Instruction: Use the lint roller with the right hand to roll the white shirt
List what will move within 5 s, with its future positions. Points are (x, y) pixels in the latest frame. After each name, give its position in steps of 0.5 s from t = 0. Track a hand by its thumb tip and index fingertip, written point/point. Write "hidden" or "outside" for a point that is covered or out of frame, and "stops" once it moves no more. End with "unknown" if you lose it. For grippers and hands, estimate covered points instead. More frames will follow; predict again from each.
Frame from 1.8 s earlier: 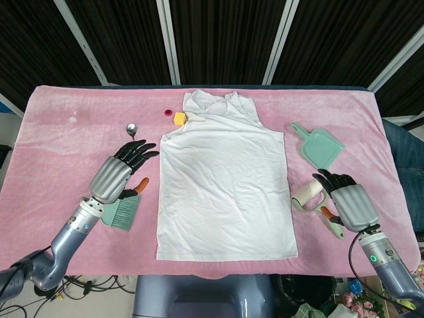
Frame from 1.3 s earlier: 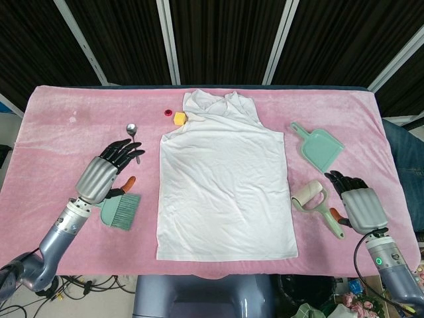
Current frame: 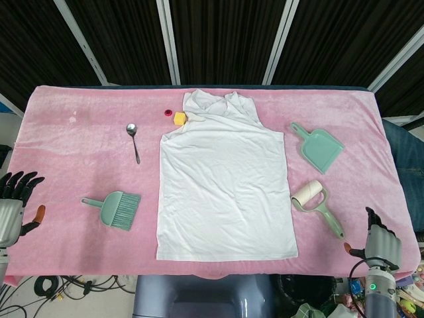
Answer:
green lint roller: (317, 205) (317, 205) (317, 205) (317, 205) (317, 205) (317, 203) (312, 199) (301, 196) (277, 198) (265, 196) (252, 195)
right robot hand: (345, 244)/(366, 207) (330, 233)/(345, 208) (326, 225)/(337, 208) (324, 221)/(333, 208) (323, 219)/(330, 209) (323, 215)/(329, 207) (320, 210)/(324, 200) (311, 205)/(313, 195) (290, 205)/(288, 194) (277, 203)/(276, 191) (263, 202)/(261, 191)

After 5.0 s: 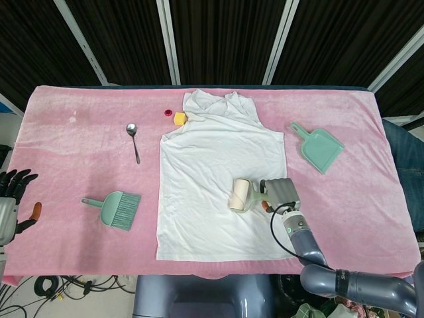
green lint roller: (253, 195) (240, 194) (230, 191) (227, 191) (238, 193) (258, 195) (280, 196) (280, 196) (262, 196) (238, 198) (230, 199)
right robot hand: (264, 202)/(262, 191) (251, 198)/(249, 188) (240, 196)/(238, 186) (238, 195)/(236, 186) (250, 198)/(247, 187) (272, 202)/(267, 190) (296, 205)/(292, 191) (293, 204)/(287, 190) (274, 203)/(265, 189) (250, 205)/(241, 191) (240, 205)/(232, 191)

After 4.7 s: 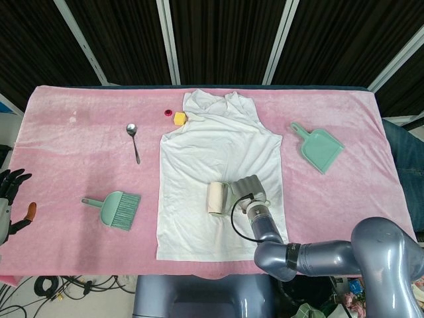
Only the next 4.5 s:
green lint roller: (230, 199) (229, 199) (251, 198) (279, 199) (299, 197) (318, 193) (329, 192) (327, 195) stops
left robot hand: (34, 203)/(31, 175) (34, 203)/(32, 176) (34, 204)/(30, 176) (33, 204)/(30, 176) (33, 205)/(30, 176) (33, 205)/(30, 176) (34, 205)/(31, 176) (33, 204)/(30, 176) (31, 205)/(28, 177) (29, 210)/(26, 182)
right robot hand: (241, 205)/(233, 191) (239, 205)/(232, 190) (260, 203)/(253, 189) (287, 202)/(280, 189) (306, 201)/(301, 187) (328, 201)/(324, 185) (341, 202)/(338, 185) (342, 204)/(339, 179) (344, 202)/(341, 166) (349, 219)/(350, 180)

